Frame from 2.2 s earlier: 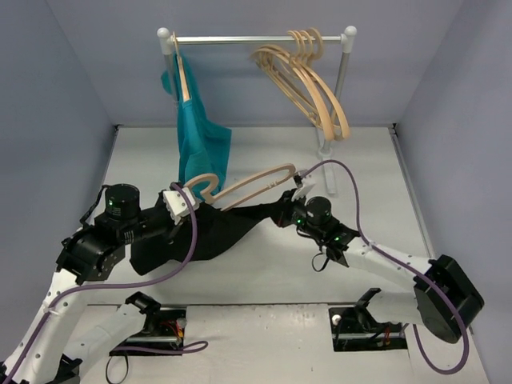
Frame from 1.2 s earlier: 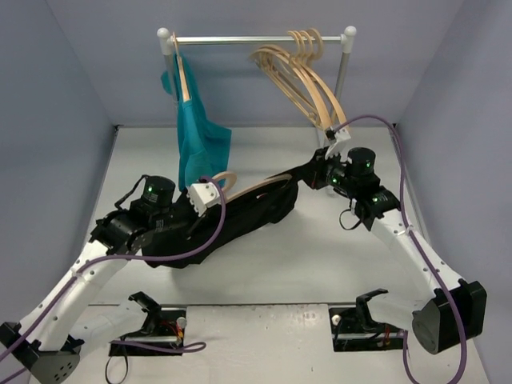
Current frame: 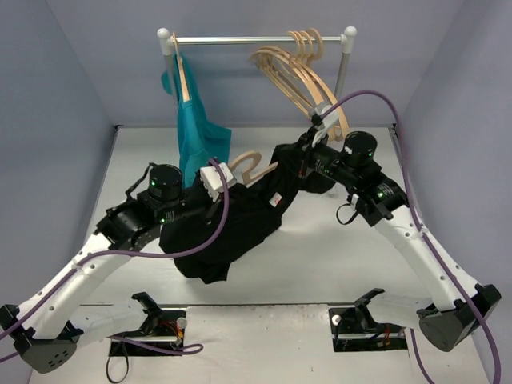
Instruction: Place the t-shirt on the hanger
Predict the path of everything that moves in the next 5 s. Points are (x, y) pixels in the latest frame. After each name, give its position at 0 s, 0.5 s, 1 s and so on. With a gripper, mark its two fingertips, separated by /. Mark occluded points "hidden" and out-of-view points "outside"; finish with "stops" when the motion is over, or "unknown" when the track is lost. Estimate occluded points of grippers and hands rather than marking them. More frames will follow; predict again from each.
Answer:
black t-shirt: (237, 214) (235, 225) (235, 224) (235, 223) (236, 228) (235, 229) (239, 230) (242, 224) (242, 220) stops
wooden hanger: (250, 184) (256, 196) (254, 196) (254, 198) (254, 208) (251, 210) (249, 211) (253, 205) (255, 200) (255, 199) (255, 196)
robot's left gripper: (233, 196)/(234, 196) (241, 206)/(241, 206) (238, 204)/(238, 204) (237, 205)/(237, 206) (236, 215)/(236, 215) (235, 217)/(235, 217) (226, 206)/(227, 211) (199, 187)/(203, 197) (190, 196)/(197, 208) (198, 197)/(205, 206) (198, 187)/(198, 187)
robot's right gripper: (276, 151)/(276, 151) (269, 176)/(271, 175) (277, 175)/(287, 167) (290, 182)/(299, 169) (287, 198)/(292, 180) (278, 211)/(279, 202) (277, 214)/(277, 213) (281, 210)/(281, 209) stops

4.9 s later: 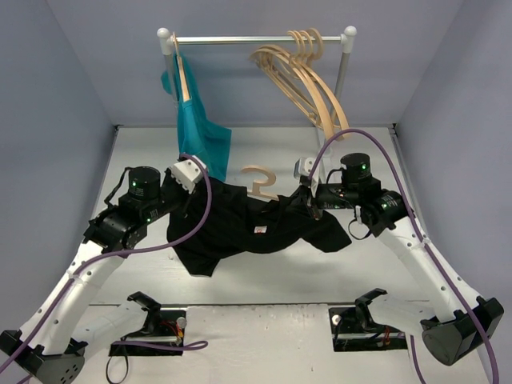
black t-shirt: (242, 218) (245, 215) (250, 211) (255, 181) (281, 186) (284, 198) (265, 146) (258, 133) (254, 131) stops
wooden hanger: (255, 197) (257, 190) (261, 178) (282, 142) (309, 145) (287, 145) (270, 76) (255, 68) (248, 71) (244, 73) (244, 73)
robot's left gripper: (198, 189)/(198, 189) (184, 164)/(184, 164) (174, 143)/(186, 150) (141, 131)/(158, 139) (133, 146)/(150, 154) (150, 158)/(167, 165) (139, 171)/(167, 179) (136, 177)/(164, 184) (136, 177)/(165, 184) (119, 164)/(153, 171) (108, 195)/(142, 201)
robot's right gripper: (282, 206)/(282, 206) (284, 204)/(284, 204) (288, 194)/(288, 193) (308, 150)/(308, 150) (332, 170)/(332, 169) (307, 169)/(307, 168) (285, 103)/(286, 103) (263, 95)/(263, 95) (243, 112)/(258, 105) (282, 108)/(314, 94) (365, 180)/(402, 180)

